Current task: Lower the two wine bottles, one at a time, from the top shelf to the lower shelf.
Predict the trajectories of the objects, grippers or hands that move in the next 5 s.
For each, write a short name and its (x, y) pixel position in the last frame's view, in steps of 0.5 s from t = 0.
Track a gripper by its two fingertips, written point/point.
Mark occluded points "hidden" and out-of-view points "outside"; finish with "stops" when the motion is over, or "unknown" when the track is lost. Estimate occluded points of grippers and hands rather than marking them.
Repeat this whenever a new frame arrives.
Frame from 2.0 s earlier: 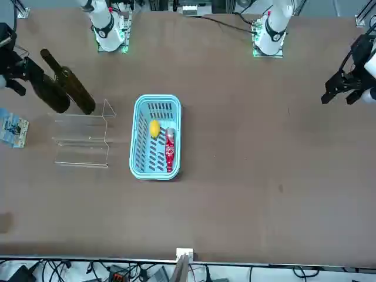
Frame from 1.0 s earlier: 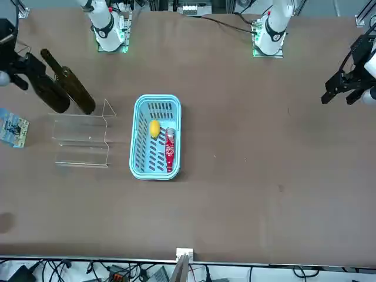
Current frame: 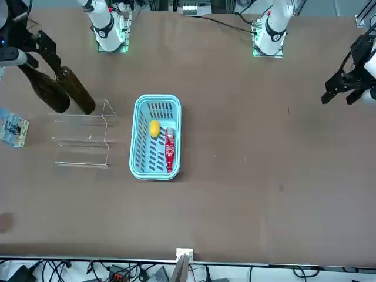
olive-brown square-shouldered wine bottle: (71, 84) (71, 84) (71, 84) (71, 84) (71, 84) (71, 84) (69, 90) (63, 115) (62, 135) (67, 144) (73, 144)
left gripper: (36, 66)/(59, 63) (40, 62)/(60, 59) (40, 61)/(59, 59) (42, 62)/(58, 61) (43, 63)/(57, 61) (45, 64)/(57, 62) (45, 69)/(55, 67) (36, 95)/(47, 91) (38, 120)/(48, 115) (44, 132)/(53, 126) (51, 134)/(60, 128)

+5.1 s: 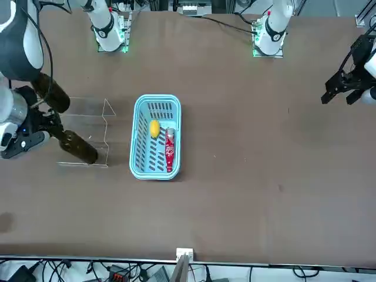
left gripper: (52, 135)/(62, 129) (55, 133)/(64, 127) (56, 131)/(66, 126) (47, 128)/(65, 121) (33, 114)/(55, 108) (21, 93)/(44, 88) (8, 73)/(33, 67) (6, 62)/(30, 57) stops

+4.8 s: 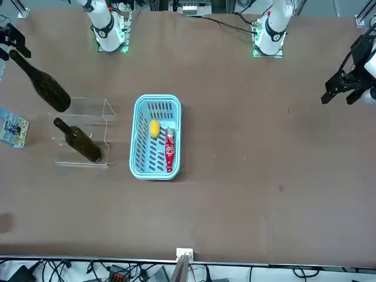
dark green slope-shouldered wine bottle: (45, 85) (45, 85) (45, 85) (45, 85) (43, 88) (35, 100) (37, 118) (39, 135) (41, 140) (44, 143) (47, 145)
left gripper: (7, 60)/(30, 56) (10, 61)/(29, 58) (12, 62)/(29, 59) (14, 62)/(28, 60) (12, 65)/(25, 62) (5, 76)/(16, 72) (6, 97)/(18, 92) (8, 117)/(19, 111) (11, 125)/(22, 119) (15, 129)/(25, 122) (19, 132)/(29, 125)

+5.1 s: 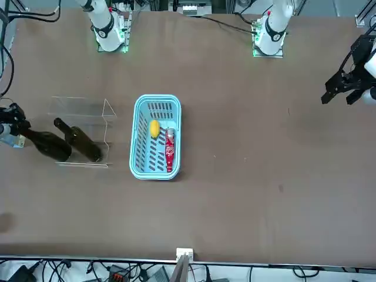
left gripper: (20, 132)/(30, 125) (22, 133)/(32, 126) (23, 133)/(34, 127) (18, 135)/(34, 126) (12, 133)/(32, 124) (1, 118)/(23, 112) (5, 90)/(32, 82) (11, 70)/(38, 67) (17, 70)/(43, 68) (21, 79)/(46, 77) (20, 86)/(45, 84)

